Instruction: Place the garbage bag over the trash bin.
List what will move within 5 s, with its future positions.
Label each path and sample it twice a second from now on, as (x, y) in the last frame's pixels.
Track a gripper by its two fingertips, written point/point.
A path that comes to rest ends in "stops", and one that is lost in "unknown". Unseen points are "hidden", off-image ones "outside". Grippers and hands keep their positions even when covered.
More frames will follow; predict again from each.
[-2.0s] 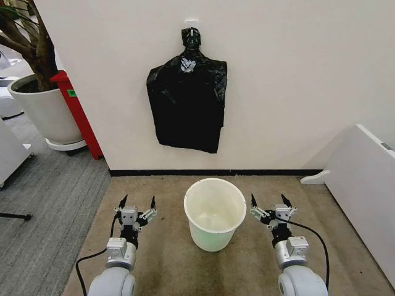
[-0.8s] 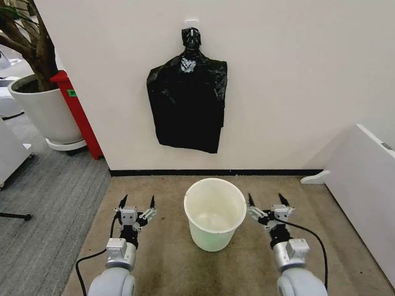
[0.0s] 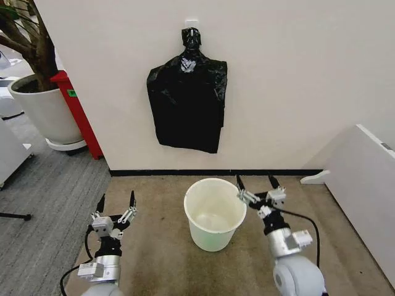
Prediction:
robot's left gripper: (105, 196)/(131, 193) (104, 197)/(130, 193) (108, 200)/(135, 198) stops
robot's right gripper: (265, 172)/(239, 175) (247, 147)/(224, 151) (222, 109)/(201, 111) (208, 82)/(185, 80) (202, 64)/(179, 61) (201, 63)/(179, 60) (201, 61)/(180, 58) (196, 57)/(180, 54) (191, 57)/(186, 56) (190, 60)/(190, 60) (190, 75)/(190, 75)

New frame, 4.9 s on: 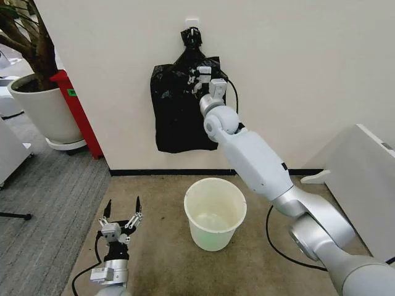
black garbage bag: (187, 102) (191, 102) (193, 101) (195, 101) (195, 101) (194, 101) (193, 103) (193, 104) (193, 104) (196, 104) (197, 104)
robot's right gripper: (190, 71)/(190, 71) (189, 84)/(189, 84) (188, 102)/(188, 102) (190, 120)/(190, 120) (189, 131)/(189, 131) (189, 140)/(189, 140) (190, 147)/(190, 147) (191, 155)/(191, 155) (192, 158)/(192, 158) (208, 155)/(202, 156) (232, 147)/(213, 151)

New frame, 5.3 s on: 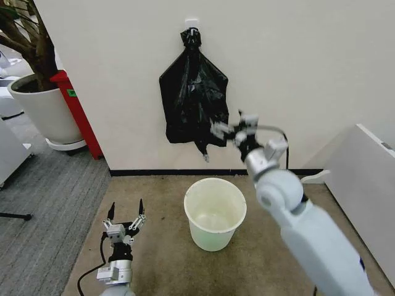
robot's left gripper: (114, 204)/(140, 201) (114, 205)/(140, 202) (115, 201)/(140, 198) (113, 202)/(139, 199) (112, 202)/(138, 199) (113, 204)/(139, 200) (113, 206)/(138, 202) (114, 206)/(139, 202) (113, 205)/(138, 202) (112, 203)/(138, 200) (104, 182)/(131, 180)
robot's right gripper: (238, 113)/(212, 116) (201, 82)/(176, 81) (183, 85)/(159, 81) (194, 96)/(172, 94) (201, 94)/(182, 92) (197, 87)/(177, 78) (201, 85)/(183, 72) (206, 82)/(192, 67) (204, 84)/(197, 77) (201, 79)/(201, 79) (193, 77)/(193, 77)

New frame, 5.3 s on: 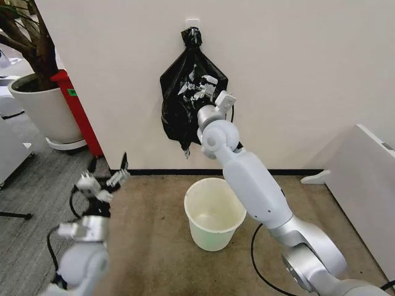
black garbage bag: (193, 101) (191, 100) (194, 104) (194, 103) (196, 103) (197, 102) (194, 101) (188, 97) (181, 94) (179, 95) (186, 109)
robot's left gripper: (97, 157)/(124, 156) (78, 113)/(107, 112) (104, 82)/(130, 80) (141, 70)/(164, 67) (168, 84)/(190, 84) (172, 84)/(190, 85) (167, 82)/(173, 83) (169, 81)/(169, 81) (151, 66)/(151, 66) (140, 79)/(140, 79) (155, 92)/(155, 92)
robot's right gripper: (189, 78)/(189, 78) (190, 76)/(190, 76) (190, 64)/(190, 64) (188, 66)/(188, 66) (192, 66)/(192, 66) (197, 65)/(197, 65) (199, 64)/(199, 64) (198, 65)/(198, 65) (203, 66)/(203, 66) (205, 61)/(205, 61) (219, 71)/(219, 71)

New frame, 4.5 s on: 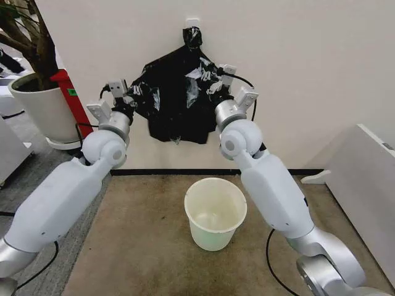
black garbage bag: (179, 95) (186, 109) (184, 107) (181, 107) (180, 107) (181, 107) (185, 105) stops
robot's left gripper: (140, 79)/(140, 79) (155, 92)/(155, 92) (151, 92)/(152, 92) (150, 91)/(150, 91) (149, 90)/(149, 90) (151, 91)/(151, 91) stops
robot's right gripper: (205, 61)/(205, 61) (219, 71)/(219, 71) (202, 75)/(198, 74) (190, 82)/(174, 75) (191, 91)/(170, 81) (190, 86)/(169, 77) (209, 90)/(189, 84) (201, 86)/(180, 79) (206, 83)/(188, 78) (201, 81)/(194, 79) (198, 78)/(198, 78)

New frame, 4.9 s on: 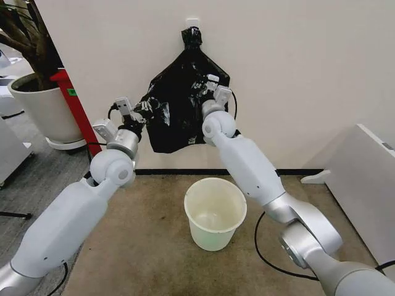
black garbage bag: (186, 104) (186, 101) (193, 108) (213, 125) (220, 145) (224, 158) (225, 157) (223, 159) (221, 161) (216, 166) (215, 173)
robot's left gripper: (149, 93)/(149, 93) (148, 93)/(148, 93) (154, 98)/(154, 98) (171, 125)/(171, 125) (178, 145)/(178, 145) (183, 160)/(183, 160) (184, 165)/(184, 165) (161, 163)/(161, 163) (160, 160)/(160, 160) (162, 154)/(163, 154) (171, 171)/(171, 171)
robot's right gripper: (198, 79)/(198, 79) (202, 70)/(202, 70) (216, 80)/(216, 80) (239, 90)/(239, 90) (244, 102)/(243, 102) (245, 119)/(245, 119) (248, 111)/(248, 111) (249, 114)/(249, 114) (250, 111)/(250, 111) (248, 116)/(248, 116) (242, 129)/(242, 129)

